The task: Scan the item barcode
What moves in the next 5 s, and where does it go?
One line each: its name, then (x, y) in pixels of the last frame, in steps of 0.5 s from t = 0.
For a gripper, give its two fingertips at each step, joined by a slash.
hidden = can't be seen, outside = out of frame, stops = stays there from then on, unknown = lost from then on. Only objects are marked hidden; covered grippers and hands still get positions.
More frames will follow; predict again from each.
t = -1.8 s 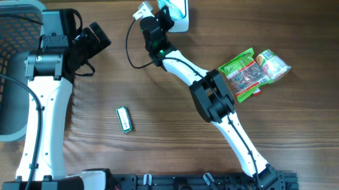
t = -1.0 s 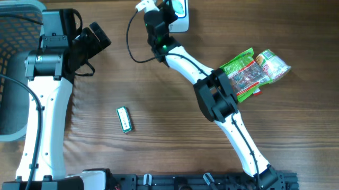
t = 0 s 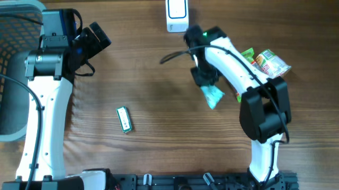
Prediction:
small green and white box: (124, 119) (124, 119) (124, 119) hidden hidden hidden hidden (152, 97) (152, 99) (153, 102) (153, 102)
robot's right gripper: (210, 85)/(211, 84) (188, 84)/(208, 78) (125, 112)/(144, 101) (118, 125)/(133, 115) (116, 120)/(130, 111) (121, 118)/(128, 113) (132, 107)/(137, 105) (146, 90)/(153, 90) (156, 79)/(165, 77) (139, 101)/(150, 89) (144, 107)/(153, 97)

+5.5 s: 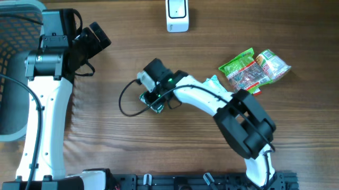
small green and white box: (152, 102) (164, 80) (173, 66) (174, 60) (171, 64) (168, 74) (168, 82) (167, 87) (167, 87) hidden (168, 87)
robot's right gripper: (148, 101)/(152, 98) (160, 74)/(163, 74) (172, 60)/(174, 61) (171, 55)/(172, 57) (169, 61)/(172, 62) (167, 72)/(171, 71) (163, 81)/(175, 82) (173, 78)/(176, 79) (164, 97)/(164, 97) (145, 94)/(156, 92) (168, 100)/(180, 80)

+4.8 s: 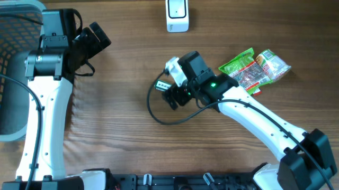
small green and white box: (168, 87) (168, 87) (168, 87) (168, 87) (166, 80) (151, 39) (165, 8) (174, 9) (175, 9) (176, 8) (177, 6)
robot's right gripper: (164, 97)/(182, 81) (167, 97)/(175, 80) (168, 95)/(175, 80) (171, 94)/(175, 86) (169, 85)/(172, 81) (151, 45)/(155, 41) (162, 1)/(164, 0) (175, 17)/(176, 18) (176, 11)/(177, 13) (175, 12)/(176, 13) (178, 10)/(179, 11)

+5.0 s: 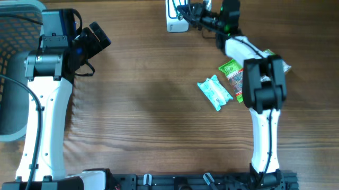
small green and white box: (177, 6) (195, 24) (216, 65) (224, 82) stops
robot's right gripper: (178, 10)/(179, 11) (198, 32)/(202, 33) (225, 72)/(232, 72) (219, 66)/(244, 62) (217, 48)/(242, 43) (217, 47)/(242, 42) (244, 25)/(282, 18) (260, 53)/(304, 44) (268, 115)/(312, 106) (261, 99)/(302, 93) (246, 94)/(276, 92)

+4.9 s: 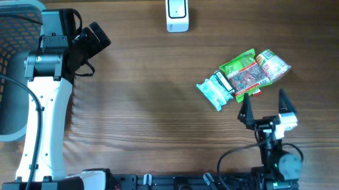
robot's left gripper: (78, 51)/(103, 35) (78, 51)/(103, 35) (78, 51)/(103, 35) (77, 51)/(102, 34) (22, 80)/(54, 63) (11, 176)/(44, 169) (18, 162)/(50, 158) (43, 100)/(75, 106) (76, 93)/(101, 93) (89, 102)/(113, 99) (87, 101)/(115, 100)
robot's right gripper: (246, 94)/(279, 90) (243, 97)/(272, 96) stops

